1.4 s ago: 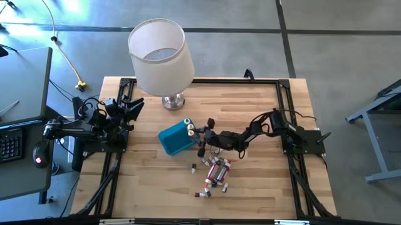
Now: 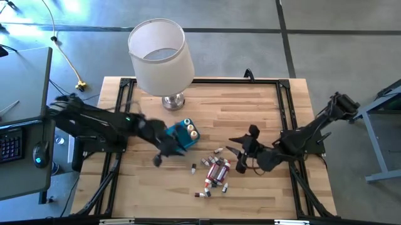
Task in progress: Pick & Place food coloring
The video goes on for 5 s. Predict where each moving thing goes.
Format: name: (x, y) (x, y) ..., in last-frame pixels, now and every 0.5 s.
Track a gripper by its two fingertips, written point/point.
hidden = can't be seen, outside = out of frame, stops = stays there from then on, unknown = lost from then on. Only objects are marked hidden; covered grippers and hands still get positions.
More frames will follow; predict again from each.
large red food coloring bottle: (212, 173) (212, 173) (212, 173) (212, 173) (212, 173) (209, 173) (207, 174) (206, 174) (207, 174) (194, 161) (178, 146)
robot's left gripper: (188, 153)/(186, 156) (205, 170)/(201, 173) (205, 178)/(199, 177) (213, 173)/(208, 169) (213, 175)/(209, 171) (210, 179)/(205, 174) (205, 180)/(200, 175) (205, 185)/(199, 178) (206, 182)/(201, 179) (221, 168)/(217, 170) (184, 134)/(183, 140)
robot's right gripper: (226, 147)/(229, 140) (230, 151)/(233, 144) (230, 154)/(233, 146) (230, 155)/(233, 148) (234, 166)/(235, 159) (236, 171)/(238, 164) stops

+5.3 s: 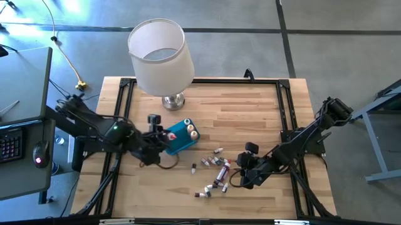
large red food coloring bottle: (168, 137) (172, 133) (175, 129) (177, 128) (177, 128) (178, 128) (178, 129) (179, 129) (180, 128) (182, 127) (183, 127)
robot's left gripper: (171, 131)/(171, 137) (175, 124)/(177, 129) (178, 125)/(180, 129) (179, 123)/(182, 127) (177, 122)/(182, 128) (178, 118)/(183, 125) (173, 132)/(176, 138) (174, 132)/(174, 132) (177, 131)/(177, 131) (181, 129)/(181, 129) (182, 128)/(182, 128)
robot's right gripper: (234, 169)/(235, 162) (233, 168)/(234, 161) (228, 161)/(229, 155) stops

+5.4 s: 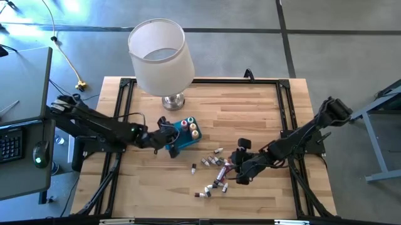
large magenta food coloring bottle: (223, 173) (222, 173) (222, 173) (221, 172) (219, 170) (215, 164) (210, 156) (206, 148) (199, 148) (198, 153) (199, 153)
robot's left gripper: (185, 134)/(185, 134) (188, 150)/(188, 153) (189, 146)/(189, 151) (189, 144)/(189, 148) (189, 143)/(189, 147) (189, 143)/(189, 147) (189, 142)/(189, 146) (187, 142)/(187, 146) (186, 147)/(185, 151) (193, 152)/(193, 156) (196, 144)/(196, 148)
robot's right gripper: (228, 166)/(228, 159) (234, 173)/(231, 167) (229, 168)/(226, 163) (228, 168)/(225, 163) (227, 169)/(223, 164) (224, 170)/(221, 166) (221, 163)/(219, 158) (215, 147)/(213, 142) (208, 143)/(204, 140) (209, 149)/(206, 146) (209, 150)/(206, 147)

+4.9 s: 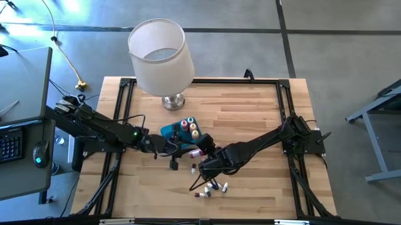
large magenta food coloring bottle: (199, 153) (199, 151) (199, 146) (198, 144) (197, 144) (195, 142) (193, 141) (193, 141) (194, 137) (175, 126) (179, 131)
robot's left gripper: (196, 144)/(195, 148) (196, 147)/(196, 151) (199, 140)/(199, 151) (200, 140)/(200, 152) (198, 136)/(199, 148) (199, 135)/(200, 146) (200, 137)/(200, 144) (199, 136)/(200, 143) (198, 133)/(199, 139) (180, 122)/(181, 129) (187, 134)/(188, 141)
robot's right gripper: (209, 150)/(206, 147) (209, 150)/(206, 146) (214, 147)/(212, 142) (208, 141)/(206, 137) (207, 143)/(205, 139) (203, 142)/(201, 138) (203, 141)/(201, 137) (204, 140)/(201, 135) (211, 138)/(209, 132) (218, 141)/(221, 135) (204, 126)/(209, 122)

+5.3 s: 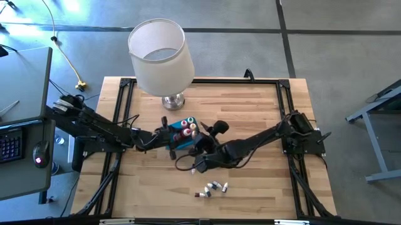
robot's left gripper: (188, 130)/(189, 137) (188, 131)/(189, 137) (188, 131)/(189, 137) (188, 131)/(189, 137) (188, 131)/(189, 137) (186, 129)/(188, 135) (188, 129)/(191, 134) (189, 126)/(192, 130) (189, 126)/(192, 130) (190, 125)/(195, 132) (190, 121)/(194, 127)
robot's right gripper: (196, 127)/(201, 122) (182, 132)/(185, 126) (180, 138)/(183, 131) (173, 136)/(176, 129) (177, 133)/(180, 126) (184, 129)/(187, 123) (192, 133)/(195, 126) (202, 128)/(205, 121) (203, 129)/(206, 122) (202, 133)/(204, 126) (202, 134)/(204, 126)

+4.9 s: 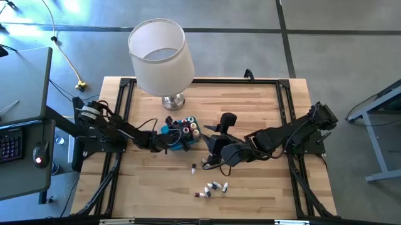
robot's left gripper: (190, 122)/(195, 129) (184, 121)/(188, 129) (177, 139)/(178, 148) (181, 153)/(182, 161) (187, 157)/(189, 165) (188, 159)/(191, 166) (180, 156)/(184, 164) (159, 141)/(164, 148) (160, 140)/(165, 147) (179, 157)/(183, 163) (189, 162)/(194, 167)
robot's right gripper: (202, 133)/(204, 126) (207, 142)/(209, 134) (218, 157)/(220, 151) (222, 161)/(223, 156) (223, 160)/(224, 155) (222, 161)/(222, 159) (199, 145)/(200, 142) (185, 139)/(186, 136) (186, 140)/(186, 134) (205, 148)/(207, 141) (216, 148)/(218, 142)

